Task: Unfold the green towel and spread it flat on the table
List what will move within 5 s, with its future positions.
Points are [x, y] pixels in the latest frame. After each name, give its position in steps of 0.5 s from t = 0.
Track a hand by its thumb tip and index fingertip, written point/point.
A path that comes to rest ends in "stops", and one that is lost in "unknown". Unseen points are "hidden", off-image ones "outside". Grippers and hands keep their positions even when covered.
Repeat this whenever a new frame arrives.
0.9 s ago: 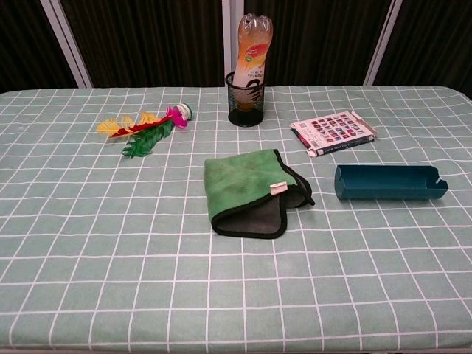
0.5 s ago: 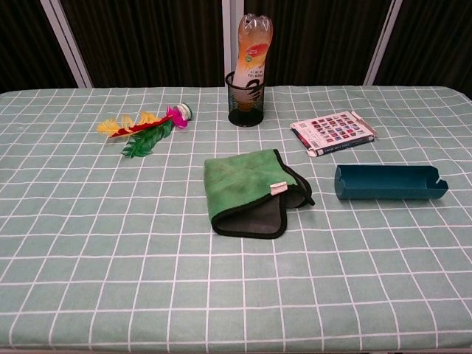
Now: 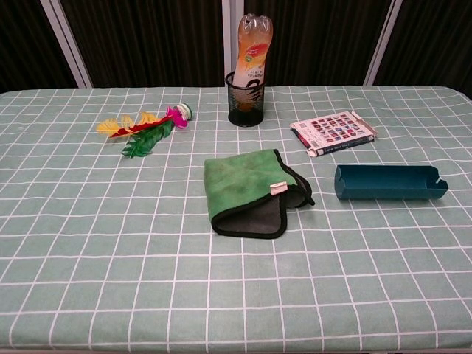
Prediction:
green towel: [252, 192] [252, 192] [252, 192] [252, 192] [252, 192] [252, 189] [248, 173] [224, 142] [203, 123] [194, 127] [192, 127]
left hand: outside outside outside outside outside outside outside [78, 122]/[88, 77] [117, 122]/[118, 87] [142, 143]/[139, 111] [159, 170]/[149, 137]
right hand: outside [409, 170]/[392, 135] [333, 186]/[313, 157] [298, 190]/[281, 170] [289, 178]/[277, 165] [270, 152]/[260, 145] [238, 105]/[230, 94] [216, 55]/[211, 41] [196, 26]/[196, 12] [182, 32]/[182, 18] [179, 31]/[178, 17]

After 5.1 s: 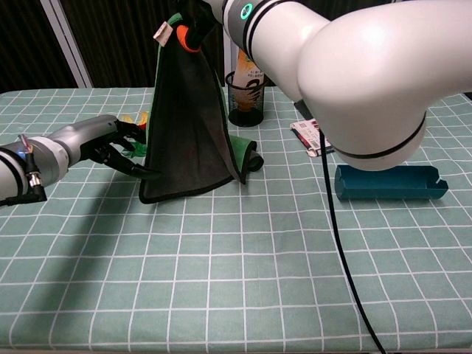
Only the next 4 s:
green towel: [192, 125] [193, 121] [195, 115] [182, 68] [188, 104] [191, 149] [195, 183] [215, 232] [215, 232]
left hand: [162, 176]/[150, 142] [142, 168]/[137, 150] [105, 128]/[109, 117] outside [78, 100]/[81, 87] [73, 162]/[76, 148] [72, 211]/[72, 196] [97, 244]/[134, 176] [46, 159]/[65, 88]
right hand: [180, 29]/[178, 15] [198, 27]/[198, 13] [226, 15]/[227, 3] outside [263, 69]/[251, 55] [282, 119]/[269, 104] [299, 159]/[286, 146] [296, 227]/[268, 167] [362, 181]/[324, 101]

